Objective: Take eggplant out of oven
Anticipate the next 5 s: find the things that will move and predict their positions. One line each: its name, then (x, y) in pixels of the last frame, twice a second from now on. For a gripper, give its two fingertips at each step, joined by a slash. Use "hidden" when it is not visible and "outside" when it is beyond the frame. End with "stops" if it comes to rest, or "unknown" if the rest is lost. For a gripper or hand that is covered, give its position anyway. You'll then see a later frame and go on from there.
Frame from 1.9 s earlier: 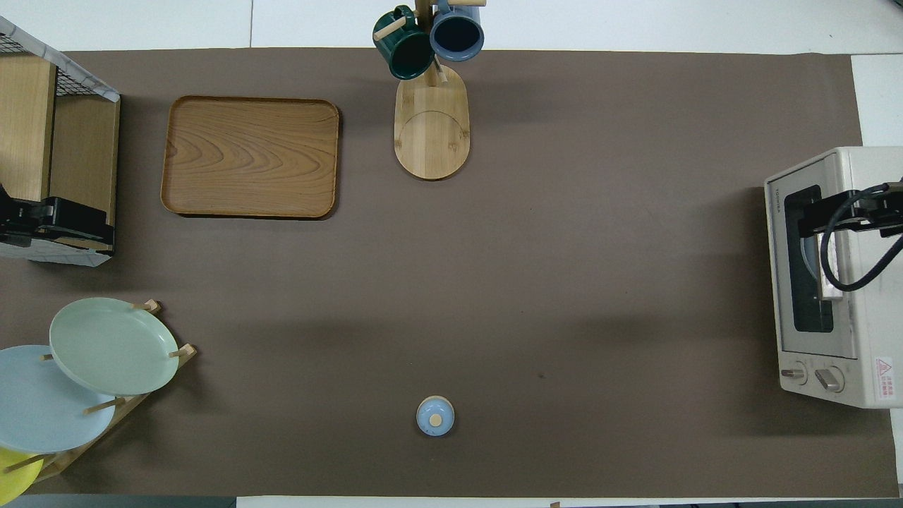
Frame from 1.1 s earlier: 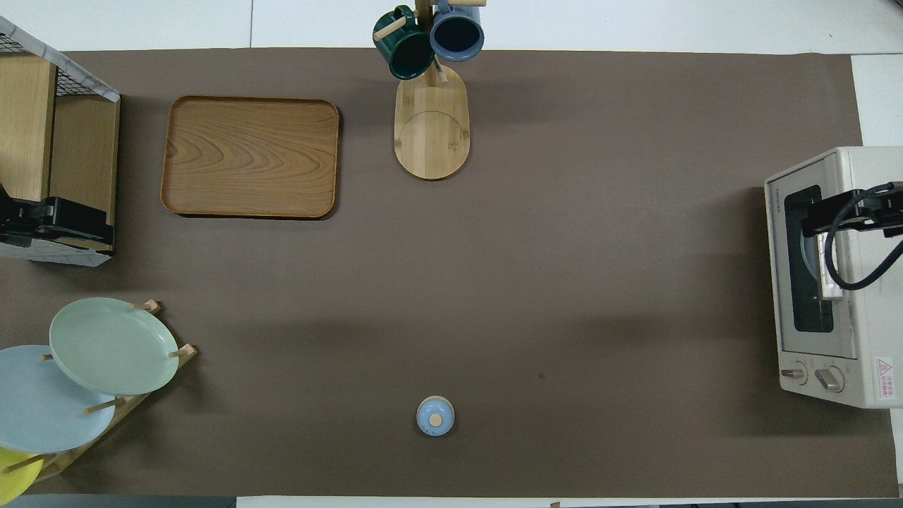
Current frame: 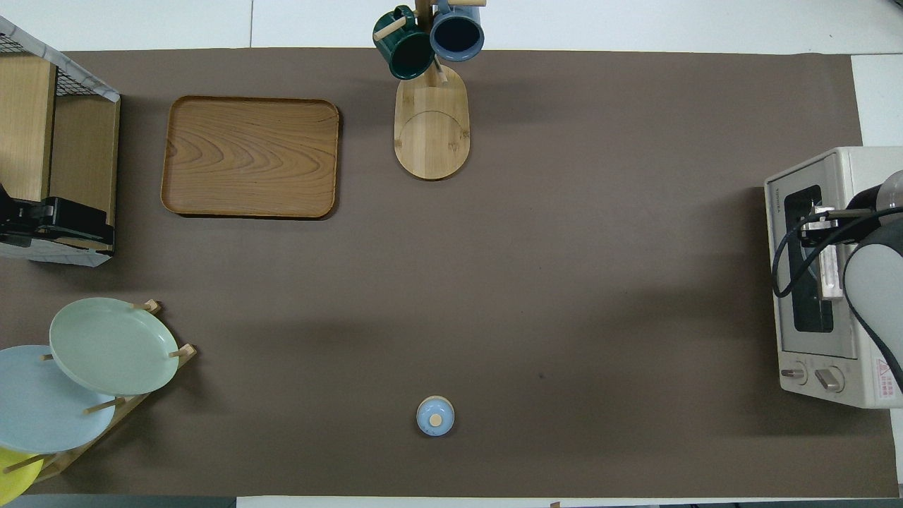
toaster oven door: (810, 258) (810, 258) (810, 258) (805, 258) (771, 260) (743, 263) (732, 265) stops
robot's right gripper: (807, 239)/(806, 239) (823, 246)/(822, 246) (819, 252)/(818, 252) (810, 252)/(810, 252) (741, 255)/(741, 255) (693, 251)/(692, 251) (672, 253)/(672, 253) (672, 239)/(670, 239) (765, 229)/(742, 228) (752, 242)/(731, 241) (748, 247)/(746, 247)

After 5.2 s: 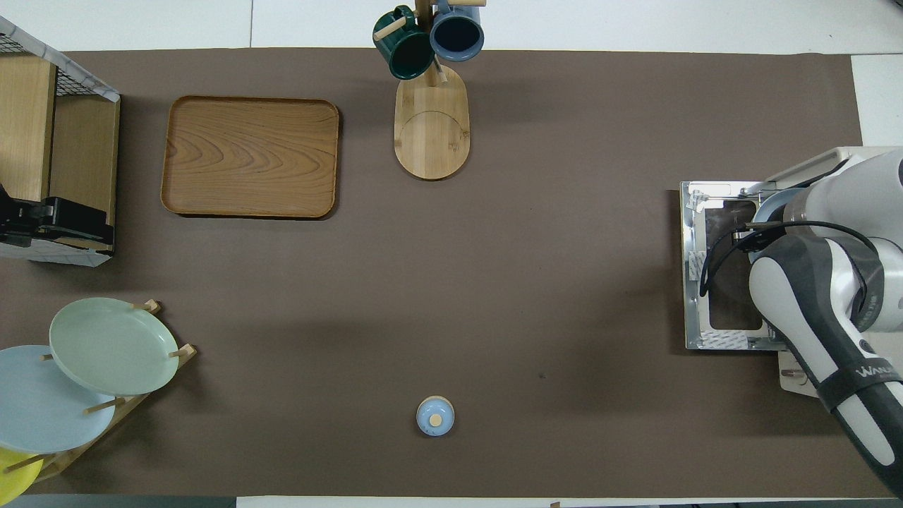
light blue plate: (801, 243) (769, 230) hidden (448, 253) (440, 262) stops
dark purple eggplant: hidden hidden hidden (460, 260) (441, 263) (435, 263) stops
robot's left gripper: (102, 234)/(25, 237) (103, 234)/(25, 237) (101, 229)/(24, 232) (102, 210)/(26, 214) (115, 187)/(43, 193) (208, 166)/(153, 173) (346, 203)/(295, 199) (449, 270)/(400, 256) (463, 280)/(417, 267) (461, 281)/(426, 270) (447, 273)/(435, 269)
robot's right gripper: (745, 246)/(742, 246) (640, 222)/(638, 222) (495, 235)/(494, 235) (395, 248)/(394, 248) (391, 254)/(387, 253) (450, 230)/(432, 227) (593, 206)/(593, 206) (629, 241)/(628, 241) (666, 247)/(666, 247) (673, 249)/(673, 249) (687, 246)/(687, 246)

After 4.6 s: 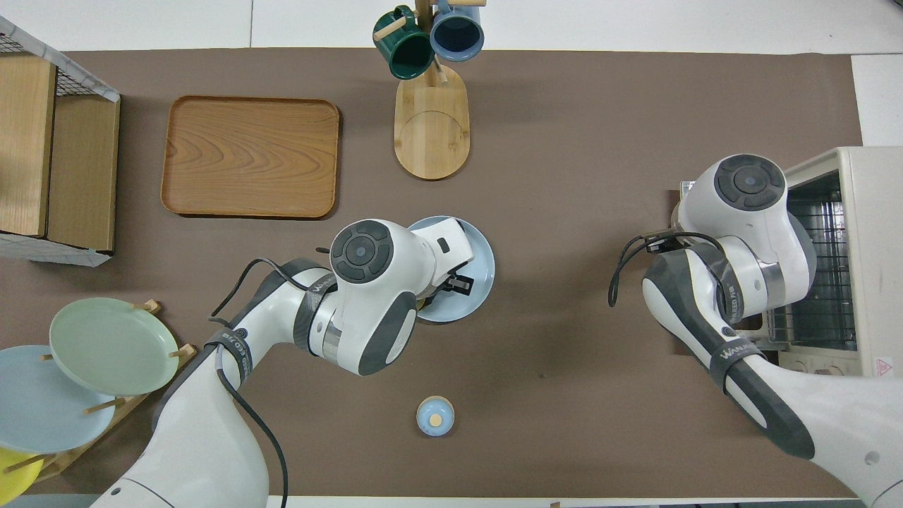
toaster oven door: (731, 265) (737, 265) (797, 258) (808, 258) stops
dark purple eggplant: (433, 264) (429, 263) (304, 167) (237, 144) (230, 141) (240, 144) (248, 145) stops
robot's left gripper: (461, 281)/(428, 271) (440, 263)/(427, 260) (320, 177)/(306, 178) (242, 151)/(229, 153) (248, 138)/(235, 140) (255, 143)/(241, 144) (257, 129)/(210, 133) (178, 121)/(119, 128) (110, 184)/(33, 190) (130, 239)/(50, 245) (134, 247)/(56, 253)
robot's right gripper: (673, 249)/(673, 249) (702, 243)/(702, 243) (793, 235)/(792, 235) (824, 231)/(820, 232) (847, 221)/(800, 227) (863, 233)/(793, 242) outside/(839, 235) outside/(876, 219) outside/(870, 222) outside/(866, 227) outside/(866, 227)

